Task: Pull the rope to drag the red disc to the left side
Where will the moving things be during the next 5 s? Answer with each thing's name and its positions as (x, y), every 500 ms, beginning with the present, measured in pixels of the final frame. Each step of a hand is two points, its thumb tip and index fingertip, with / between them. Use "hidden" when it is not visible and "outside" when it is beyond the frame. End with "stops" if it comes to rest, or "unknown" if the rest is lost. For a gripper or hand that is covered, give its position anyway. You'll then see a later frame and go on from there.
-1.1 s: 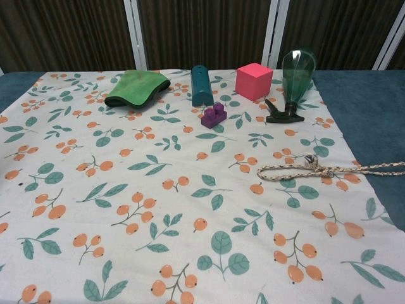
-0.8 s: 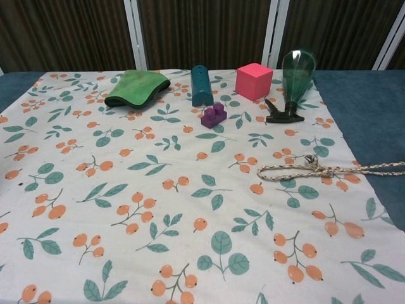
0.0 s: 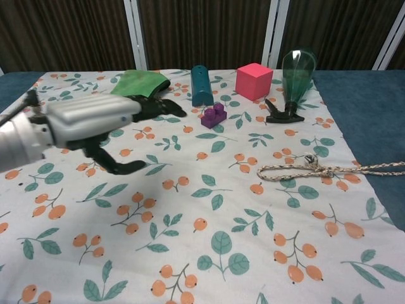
braided beige rope: (333, 170) (333, 170) (333, 170) (333, 170) (329, 172) (311, 180) (277, 162) (138, 130) (32, 120) hidden hidden
red disc: hidden hidden hidden hidden hidden (401, 173) (370, 175) (221, 165) (59, 154) (2, 153) (2, 153)
five-fingered robot hand: (144, 164)/(185, 115) (206, 195)/(247, 151) (234, 197)/(273, 157) (243, 198)/(277, 167) (240, 196)/(261, 178) (230, 191)/(229, 184) (197, 160)/(185, 158) (135, 119)/(123, 119) outside outside outside

